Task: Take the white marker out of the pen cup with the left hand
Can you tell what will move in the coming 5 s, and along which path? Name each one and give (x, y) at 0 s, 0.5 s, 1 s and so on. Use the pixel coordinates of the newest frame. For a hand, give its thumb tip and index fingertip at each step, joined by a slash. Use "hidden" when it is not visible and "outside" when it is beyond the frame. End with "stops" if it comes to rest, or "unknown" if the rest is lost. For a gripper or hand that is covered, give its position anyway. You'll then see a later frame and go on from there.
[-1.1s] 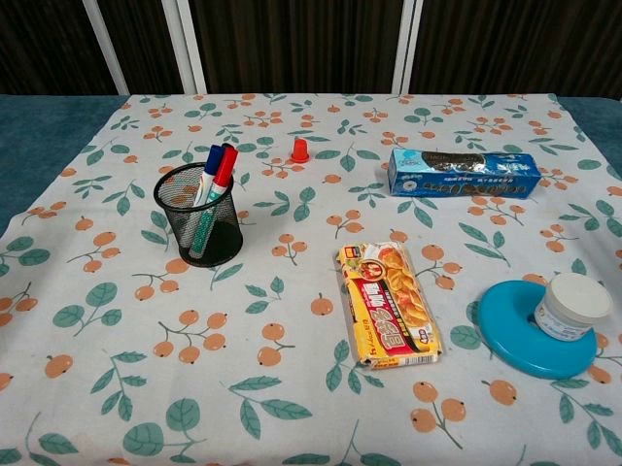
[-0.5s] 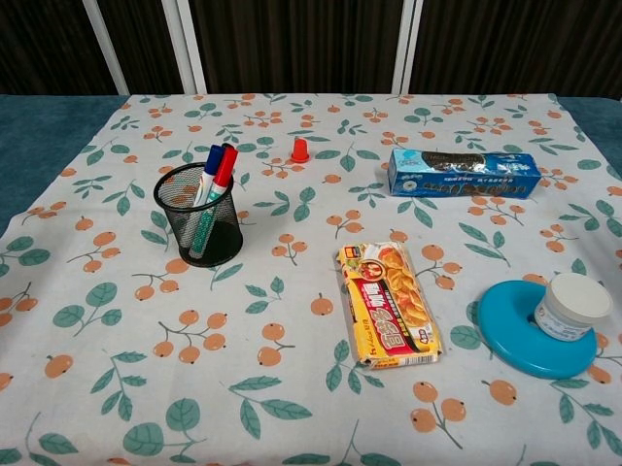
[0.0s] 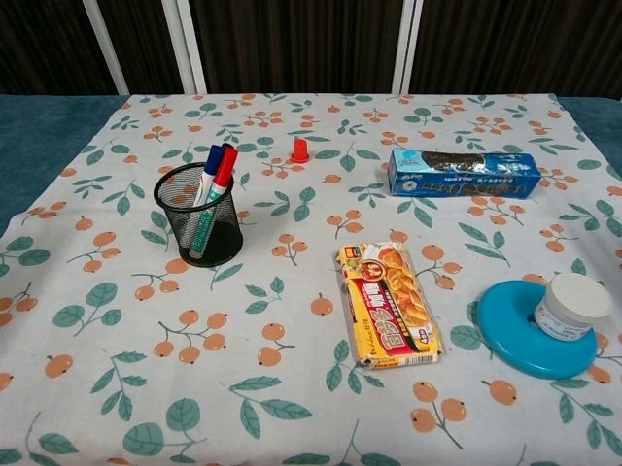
white marker with blue cap: (201, 194) (201, 194) (201, 194) (201, 194) (201, 194) (201, 194) (202, 195) (202, 196) (202, 196) (200, 193) (182, 152)
left robot hand: outside outside outside (119, 142)/(139, 107) (174, 159)/(186, 131) (187, 174)/(196, 154) (197, 183)/(204, 165) (203, 187)/(208, 167) (205, 187)/(207, 167) (202, 183)/(203, 163) (181, 140)/(178, 114)

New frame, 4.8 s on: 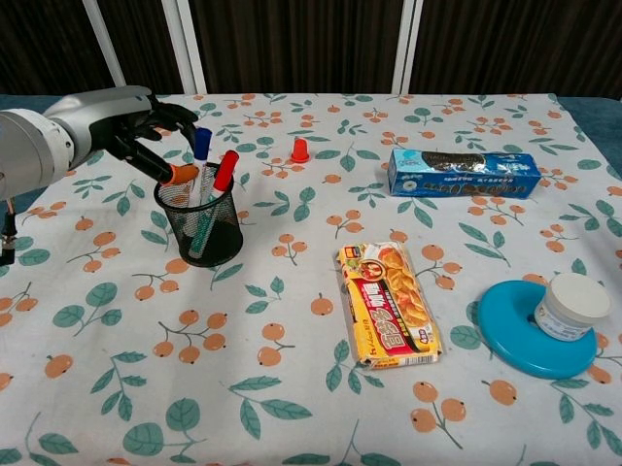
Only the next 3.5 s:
white marker with blue cap: (196, 182) (159, 107) (59, 56) (69, 147) (92, 207) (144, 222) (156, 229) (155, 229)
left robot hand: (197, 171)/(196, 150) (155, 94)/(150, 59) (41, 27)/(28, 0) (55, 127)/(51, 103) (83, 191)/(84, 170) (121, 198)/(113, 170) (65, 123)/(58, 70) outside

